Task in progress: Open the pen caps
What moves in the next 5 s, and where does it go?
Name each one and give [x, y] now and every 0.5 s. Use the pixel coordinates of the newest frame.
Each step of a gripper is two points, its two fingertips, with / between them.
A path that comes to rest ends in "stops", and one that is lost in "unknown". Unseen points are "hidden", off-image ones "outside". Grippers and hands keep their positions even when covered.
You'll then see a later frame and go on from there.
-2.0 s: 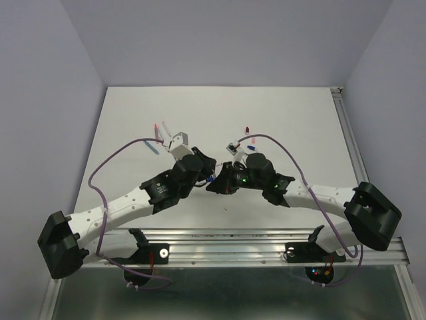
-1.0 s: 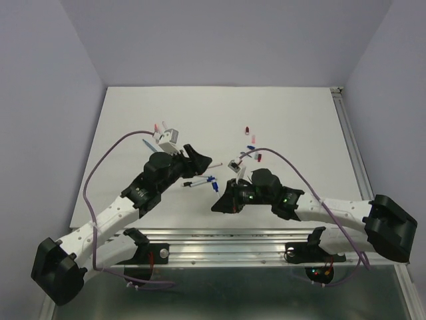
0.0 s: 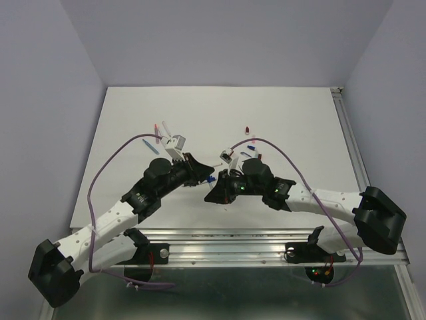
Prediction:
white pen body with blue tip: [212, 189] [210, 202] [219, 203] [243, 189] [252, 183] [251, 183] [230, 177] hidden hidden [182, 157] [182, 157]
blue pen cap: [209, 179] [198, 155] [192, 148] [220, 149] [234, 153] [236, 153] [236, 153] hidden hidden hidden hidden
robot's left gripper: [211, 167]/[212, 167] [196, 143]/[198, 143] [186, 137]/[188, 136] [221, 143]/[223, 143] [233, 146]/[237, 145] [230, 148]/[240, 146] [188, 142]/[208, 134] [164, 180]/[182, 169] stops
robot's right gripper: [205, 198]/[205, 198] [204, 215]/[205, 215] [210, 220]/[210, 219] [236, 196]/[237, 196] [244, 190]/[246, 190] [244, 190]/[246, 190] [229, 189]/[231, 189] [188, 168]/[189, 167] [180, 157]/[181, 157] [179, 159]/[185, 157] [183, 159]/[198, 147]

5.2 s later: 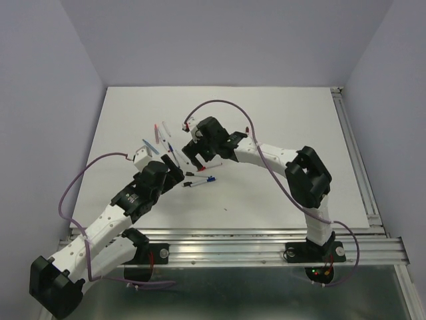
white pen body with red tip: [211, 166] [211, 166] [211, 166] [212, 165] [214, 163] [213, 169] [211, 178] [209, 178] [209, 178] [204, 170] [199, 160]
red pen cap: [201, 169] [201, 169] [201, 169] [200, 164] [203, 157] [205, 160] [204, 167] hidden hidden hidden hidden
robot's left gripper: [162, 182]/[181, 171] [163, 182]/[181, 171] [162, 183]/[181, 172] [162, 183]/[181, 172] [166, 179]/[184, 168] [181, 167]/[198, 158] [193, 165]/[206, 159] [204, 162]/[204, 162] [202, 163]/[203, 163] [200, 164]/[202, 163] [163, 135]/[165, 133]
robot's right gripper: [193, 162]/[206, 147] [205, 167]/[212, 152] [209, 169]/[214, 156] [208, 164]/[209, 162] [212, 163]/[212, 162] [210, 172]/[211, 171] [205, 173]/[206, 173] [204, 173]/[205, 173] [202, 178]/[204, 175] [201, 185]/[201, 185] [202, 225]/[202, 225]

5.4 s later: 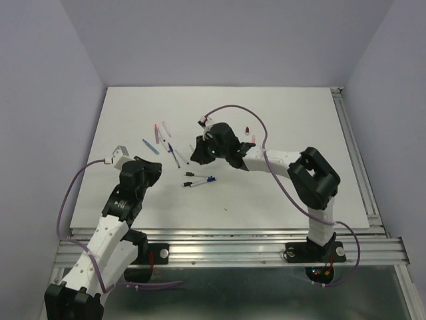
robot's left gripper: [157, 166]/[158, 164] [157, 169]/[158, 167] [157, 167]/[159, 166] [162, 169]/[163, 167] [205, 163]/[207, 162] [238, 158]/[240, 158] [245, 160]/[250, 159] [237, 161]/[255, 160] [189, 174]/[210, 168] [162, 177]/[180, 164] [158, 182]/[176, 169]
robot's right gripper: [190, 160]/[191, 160] [187, 151]/[189, 150] [182, 152]/[187, 150] [183, 141]/[202, 136] [242, 157]/[263, 164] [266, 157]/[285, 170] [272, 158]/[291, 171] [272, 156]/[291, 169] [234, 175]/[254, 173] [202, 169]/[217, 157] [197, 175]/[209, 159]

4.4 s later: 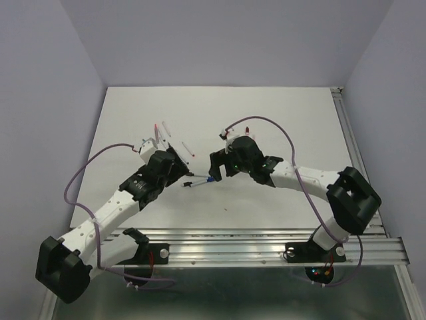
white pen body with black tip: [202, 176] [202, 176] [202, 176] [201, 174] [202, 173] hidden hidden [214, 182] [208, 183] [207, 182] [206, 206]
black pen cap: [190, 174] [190, 174] [190, 174] [189, 172] [190, 170] [195, 170] [205, 162] [206, 171] hidden hidden hidden
robot's left gripper: [166, 177]/[185, 166] [158, 183]/[176, 170] [158, 182]/[176, 169] [159, 182]/[177, 169] [160, 181]/[178, 169] [162, 180]/[181, 169] [175, 175]/[192, 165] [190, 173]/[203, 165] [201, 170]/[203, 169] [201, 170]/[203, 169] [200, 166]/[202, 165]
robot's right gripper: [209, 172]/[226, 162] [196, 173]/[209, 158] [198, 174]/[210, 158] [196, 173]/[208, 158] [198, 172]/[202, 166] [204, 174]/[204, 173] [211, 165]/[212, 164] [210, 178]/[211, 177] [203, 179]/[203, 179] [200, 184]/[205, 180] [201, 186]/[202, 186]

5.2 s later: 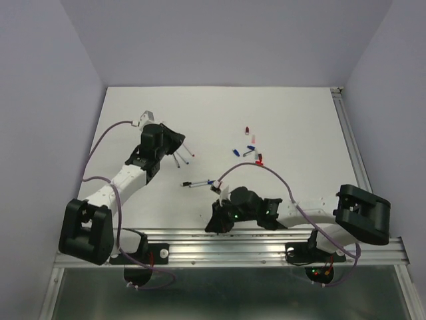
white pen body with black tip: [205, 222] [235, 195] [256, 177] [250, 177] [240, 179] [218, 170] hidden hidden hidden [181, 161] [181, 161]
robot's left gripper: [182, 138]/[184, 136] [206, 152]/[208, 151] [235, 160]/[237, 159] [229, 163]/[243, 159] [187, 154]/[205, 146] [155, 175]/[172, 162] [154, 179]/[172, 165] stops
robot's right gripper: [205, 225]/[206, 225] [226, 196]/[227, 196] [253, 181]/[254, 181] [253, 181]/[255, 182] [239, 182]/[240, 181] [188, 162]/[189, 161] [177, 162]/[180, 160] [175, 163]/[185, 157] [192, 179]/[207, 165] [197, 186]/[210, 172] [199, 190]/[213, 177]

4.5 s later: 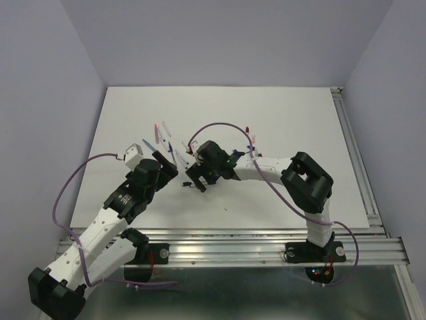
white pen body with blue tip: [200, 185] [200, 185] [199, 187] [197, 192] [198, 194] [198, 188] [196, 186] [193, 181] [179, 154] [167, 153] [164, 167]
blue pen cap: [212, 182] hidden hidden hidden hidden hidden hidden [199, 189] [203, 223] [219, 210] hidden
robot's left gripper: [156, 179]/[174, 166] [156, 179]/[174, 166] [156, 179]/[174, 166] [155, 179]/[173, 166] [165, 178]/[183, 167] [186, 178]/[197, 171] [193, 173]/[194, 172] [190, 171]/[192, 170] [185, 150]/[187, 149] [162, 140]/[164, 139] [160, 164]/[162, 162]
robot's right gripper: [197, 186]/[210, 172] [199, 190]/[213, 177] [198, 198]/[211, 186] [204, 198]/[206, 196] [207, 205]/[209, 203] [198, 191]/[200, 190] [197, 191]/[199, 189] [196, 195]/[197, 194] [197, 211]/[198, 210] [210, 220]/[212, 219] [240, 178]/[242, 178]

